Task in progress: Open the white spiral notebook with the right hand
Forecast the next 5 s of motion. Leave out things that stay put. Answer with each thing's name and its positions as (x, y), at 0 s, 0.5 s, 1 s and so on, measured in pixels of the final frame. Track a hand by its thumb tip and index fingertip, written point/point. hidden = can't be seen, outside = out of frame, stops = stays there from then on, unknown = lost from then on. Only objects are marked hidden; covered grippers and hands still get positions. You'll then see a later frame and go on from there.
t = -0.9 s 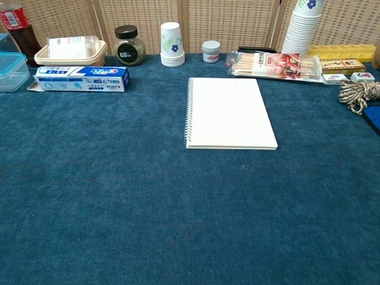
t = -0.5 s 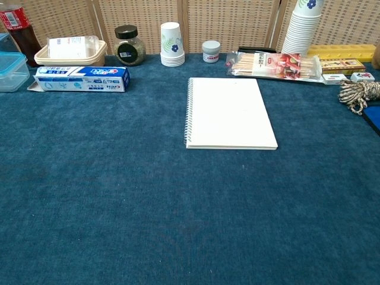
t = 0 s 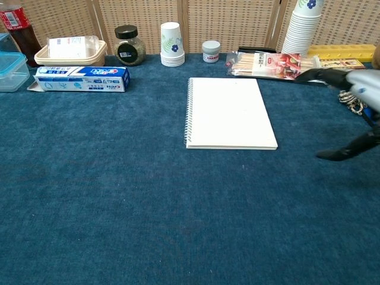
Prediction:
white spiral notebook: (229, 113) (229, 113) (229, 113) (227, 111) (225, 110) (223, 107) (218, 100) (215, 98) (212, 102) (209, 103) (201, 103)
five-fingered robot hand: (317, 155)/(296, 80) (268, 159)/(248, 98) (264, 151)/(244, 95) (264, 141)/(246, 93) (262, 132)/(247, 94) (245, 126)/(233, 80) (233, 113)/(220, 64) (214, 101)/(200, 48) (191, 91)/(174, 28) (171, 88)/(152, 15) (154, 96)/(132, 18)

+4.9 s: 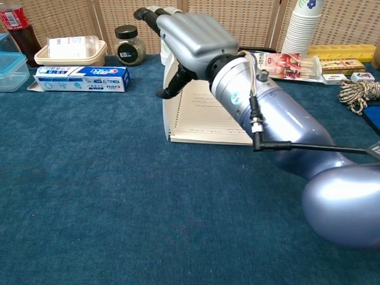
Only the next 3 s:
white spiral notebook: (205, 103) (183, 104) (174, 104) stops
five-fingered robot hand: (157, 94)/(135, 16) (142, 106)/(118, 26) (168, 109)/(144, 32) (231, 114)/(212, 50) (301, 132)/(282, 77) (363, 160)/(343, 102) outside

